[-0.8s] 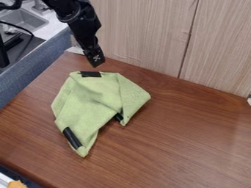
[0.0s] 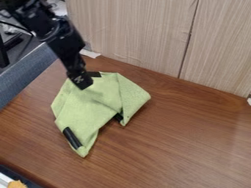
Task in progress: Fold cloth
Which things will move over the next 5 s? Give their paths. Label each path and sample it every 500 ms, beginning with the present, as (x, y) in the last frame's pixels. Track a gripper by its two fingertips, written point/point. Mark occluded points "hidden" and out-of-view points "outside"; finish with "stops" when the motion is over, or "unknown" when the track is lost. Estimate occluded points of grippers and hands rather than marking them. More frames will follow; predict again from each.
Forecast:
green cloth: (95, 105) (95, 105) (95, 105) (95, 105) (96, 105) (97, 103) (98, 101) (102, 97) (104, 94) (104, 96) (102, 100)
black robot gripper: (84, 89)/(76, 78) (78, 116)/(73, 101) (75, 140)/(71, 123) (74, 149)/(71, 133) (76, 146)/(73, 133) (80, 125)/(77, 116) (85, 104)/(82, 100) (97, 89)/(95, 86) (105, 82)/(103, 79) (104, 87)/(102, 84) (103, 89)/(99, 83)

